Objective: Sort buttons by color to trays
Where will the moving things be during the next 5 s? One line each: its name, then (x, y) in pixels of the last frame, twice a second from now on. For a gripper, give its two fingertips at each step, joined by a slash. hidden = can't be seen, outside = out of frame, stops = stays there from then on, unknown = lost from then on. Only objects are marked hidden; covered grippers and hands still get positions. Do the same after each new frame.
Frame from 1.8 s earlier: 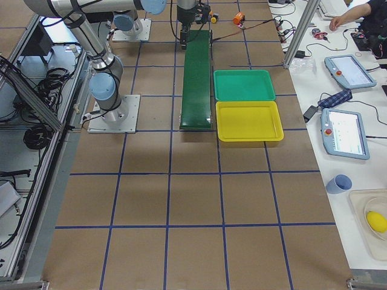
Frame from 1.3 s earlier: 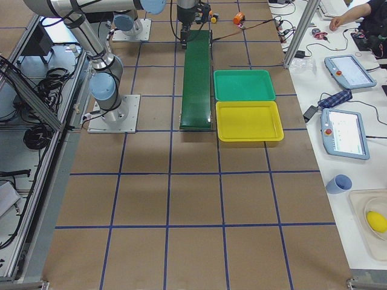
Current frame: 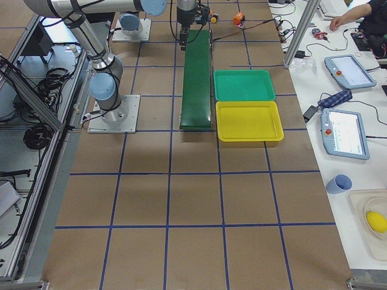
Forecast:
orange cylinder with white print: (239, 18) (239, 18) (239, 18) (238, 18) (237, 17) (236, 17) (226, 17) (213, 18) (201, 19) (199, 26) (199, 30)
robot's left gripper: outside/(229, 2) (228, 4)/(232, 11) (233, 13)/(239, 18) (236, 19)/(243, 24) (235, 18)/(242, 23) (236, 20)/(240, 23) (232, 17)/(236, 20) (215, 15)/(220, 18) (198, 21)/(204, 24) (197, 29)/(203, 31) (197, 33)/(204, 35)

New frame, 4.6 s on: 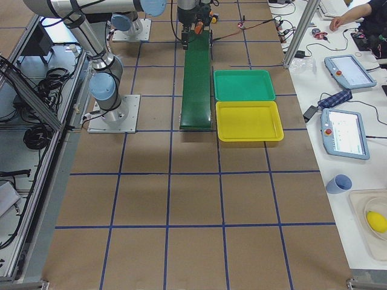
orange cylinder with white print: (199, 28) (199, 31) (199, 34) (199, 37) (199, 38) (199, 40) (199, 42) (199, 44) (199, 46) (199, 48) (198, 50)
robot's left gripper: (197, 30)/(204, 32) (197, 33)/(204, 35) (196, 29)/(208, 33) (200, 15)/(210, 20) (202, 3)/(209, 8) (204, 6)/(207, 11) (207, 9)/(208, 15) (208, 12)/(209, 17) (207, 14)/(208, 17) (207, 9)/(208, 12) (204, 12)/(208, 15)
robot's right gripper: (189, 37)/(186, 49) (187, 38)/(184, 50) (186, 39)/(183, 51) (185, 42)/(182, 54) (187, 45)/(184, 57) stops

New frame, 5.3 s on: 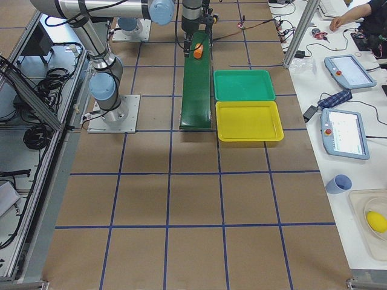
orange cylinder with white print: (198, 51) (198, 53) (198, 55) (198, 57) (198, 59) (198, 62) (198, 64) (198, 66) (198, 69) (198, 71) (198, 73)
plain orange cylinder: hidden hidden (197, 37) (199, 39) (200, 41) (199, 43) (199, 44) (198, 47) (198, 49) (198, 51) (198, 53)
yellow push button: (214, 19) (214, 19) (214, 19) (214, 19) (214, 19) (214, 19) (214, 19) (214, 19) (214, 16) (215, 10) hidden
robot's left gripper: (199, 22)/(204, 25) (194, 32)/(201, 35) (194, 35)/(201, 37) (196, 24)/(207, 29) (201, 7)/(210, 13) (217, 4)/(223, 9) (220, 12)/(225, 17) (216, 16)/(221, 21) (213, 20)/(217, 23) (216, 13)/(220, 15) (209, 16)/(214, 19)

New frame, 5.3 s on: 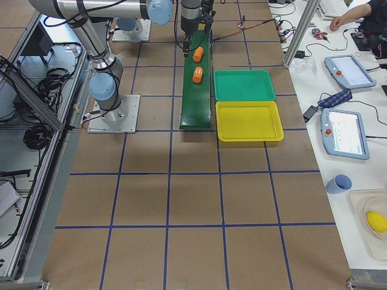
orange cylinder with white print: (198, 75) (198, 77) (198, 80) (198, 82) (198, 85) (198, 88) (198, 90) (197, 93) (197, 96) (197, 99) (197, 102)
plain orange cylinder: (198, 54) (198, 56) (198, 58) (198, 60) (197, 63) (197, 65) (197, 67) (197, 70) (197, 73) (197, 75) (196, 78)
yellow push button: hidden hidden hidden (198, 40) (198, 42) (198, 44) (198, 46) (198, 48) (198, 51) (198, 53) (198, 56)
robot's left gripper: (201, 24)/(206, 26) (196, 34)/(202, 36) (197, 35)/(205, 37) (201, 20)/(212, 24) (205, 8)/(213, 13) (208, 12)/(213, 17) (206, 15)/(208, 21) (208, 16)/(209, 19) (208, 17)/(211, 19) (202, 28)/(207, 30) (197, 34)/(203, 36)
robot's right gripper: (190, 45)/(186, 57) (190, 45)/(187, 57) (190, 45)/(187, 57) (191, 45)/(186, 57) (191, 46)/(184, 57) (191, 47)/(184, 57) (192, 47)/(183, 57) (194, 47)/(182, 56) (199, 52)/(184, 59) (200, 54)/(186, 61) (200, 56)/(185, 62)

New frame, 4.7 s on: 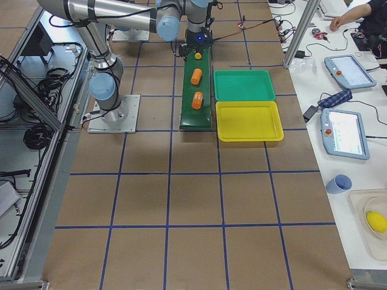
orange cylinder with white print: (197, 100) (197, 103) (197, 107) (197, 110) (197, 113) (197, 116) (197, 120) (198, 123) (194, 136) (189, 151) (189, 151)
plain orange cylinder: (197, 76) (196, 79) (196, 81) (196, 84) (196, 87) (196, 90) (196, 93) (196, 95) (196, 98) (195, 101) (195, 104)
yellow push button: (198, 54) (198, 57) (198, 59) (198, 61) (198, 63) (198, 65) (199, 67) (200, 70) (203, 71) (210, 77) (220, 91)
robot's left gripper: (199, 32)/(205, 34) (196, 33)/(205, 36) (199, 21)/(210, 26) (202, 11)/(208, 16) (204, 13)/(203, 19) (203, 18)/(198, 24) (202, 20)/(196, 24) (205, 19)/(198, 24) (205, 21)/(202, 24) (207, 20)/(204, 23) (206, 27)/(201, 29)
robot's right gripper: (201, 55)/(186, 61) (200, 57)/(185, 61) (204, 58)/(189, 63) (208, 60)/(193, 64) (206, 60)/(191, 63) (206, 62)/(191, 64) (206, 65)/(192, 67) (205, 68)/(193, 69) (205, 69)/(198, 70) (214, 72)/(207, 73) (226, 88)/(219, 90)

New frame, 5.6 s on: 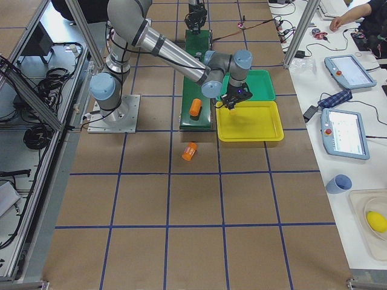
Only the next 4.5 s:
plain orange cylinder: (195, 108) (195, 110) (195, 113) (195, 116) (195, 120) (195, 123) (188, 128) (181, 134) (177, 137) (178, 138)
green push button: (198, 57) hidden hidden hidden hidden (197, 71) (202, 71) (207, 71) (215, 73) (229, 78)
green push button: (196, 31) hidden hidden hidden hidden hidden hidden hidden hidden (196, 56)
yellow push button: hidden hidden hidden (189, 18) hidden hidden hidden hidden hidden (199, 17)
robot's left gripper: (200, 35)/(194, 36) (202, 33)/(191, 36) (206, 22)/(194, 26) (205, 13)/(195, 16) (199, 16)/(188, 17) (196, 19)/(185, 21) (197, 21)/(186, 24) (195, 23)/(187, 25) (195, 22)/(190, 22) (202, 22)/(197, 22)
robot's right gripper: (234, 105)/(227, 107) (237, 102)/(223, 107) (228, 83)/(214, 88) (220, 70)/(205, 73) (215, 67)/(200, 69) (211, 68)/(196, 69) (208, 72)/(194, 72) (206, 73)/(199, 73) (221, 71)/(214, 73) (233, 76)/(227, 78)

